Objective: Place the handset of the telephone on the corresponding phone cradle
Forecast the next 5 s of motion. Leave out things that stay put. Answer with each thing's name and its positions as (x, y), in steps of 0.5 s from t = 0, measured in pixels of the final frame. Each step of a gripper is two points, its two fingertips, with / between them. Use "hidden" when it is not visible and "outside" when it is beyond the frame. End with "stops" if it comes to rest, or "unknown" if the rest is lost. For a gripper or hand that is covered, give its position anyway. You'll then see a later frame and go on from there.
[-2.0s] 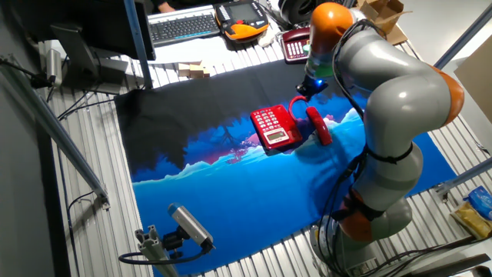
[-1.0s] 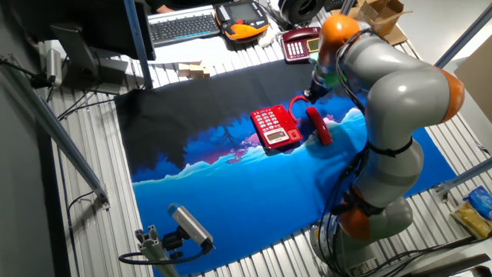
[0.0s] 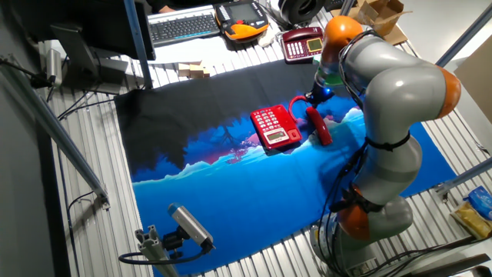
red telephone handset: (319, 125) (319, 125) (319, 125) (319, 125) (319, 125) (319, 125) (319, 125) (319, 125) (318, 121) (313, 116) (307, 114)
gripper: (313, 106)/(313, 106) (312, 106)/(313, 106) (310, 107)/(318, 105) (310, 112)/(321, 108) (309, 117)/(323, 113) (310, 122)/(323, 118) (311, 123)/(323, 119) (312, 123)/(321, 120) (312, 120)/(320, 116) (306, 112)/(315, 110) (297, 111)/(307, 108)

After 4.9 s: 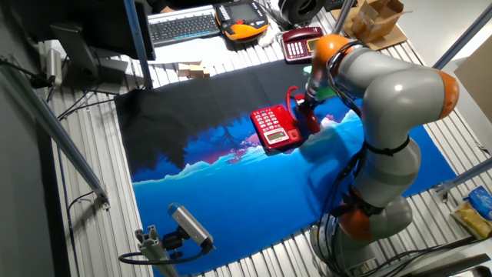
red telephone handset: (308, 114) (304, 114) (305, 113) (305, 113) (303, 113) (296, 113) (291, 120) (289, 122) stops
gripper: (301, 111)/(310, 108) (296, 111)/(306, 108) (298, 110)/(307, 108) (298, 110)/(307, 108) (298, 110)/(307, 108) (291, 108)/(301, 106) (282, 112)/(292, 110) (282, 114)/(292, 111) stops

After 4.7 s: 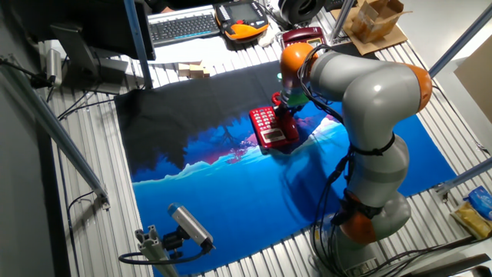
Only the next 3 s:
gripper: (280, 117)/(290, 114) (279, 116)/(289, 114) (279, 116)/(289, 114) (278, 115)/(291, 113) (279, 112)/(294, 110) (288, 100)/(301, 98) (299, 96)/(303, 95)

